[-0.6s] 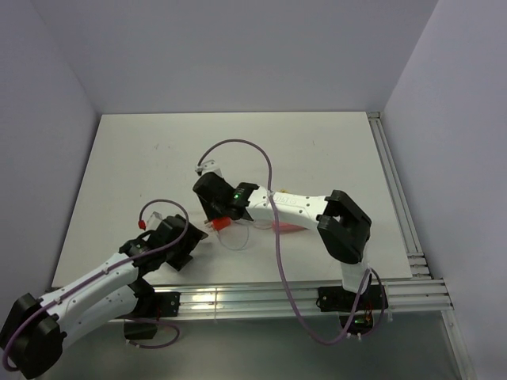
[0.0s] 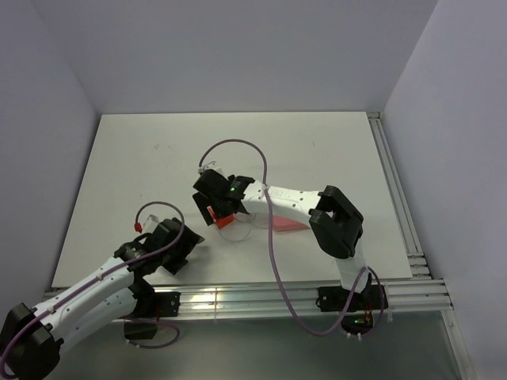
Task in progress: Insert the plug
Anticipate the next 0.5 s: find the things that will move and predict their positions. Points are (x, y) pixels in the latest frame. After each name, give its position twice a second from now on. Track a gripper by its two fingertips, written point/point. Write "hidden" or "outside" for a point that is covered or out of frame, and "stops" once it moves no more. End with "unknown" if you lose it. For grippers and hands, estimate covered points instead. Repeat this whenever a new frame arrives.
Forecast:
robot's left gripper: (186, 260)/(201, 239) (193, 252)/(208, 233)
robot's right gripper: (212, 217)/(235, 204) (222, 207)/(247, 196)

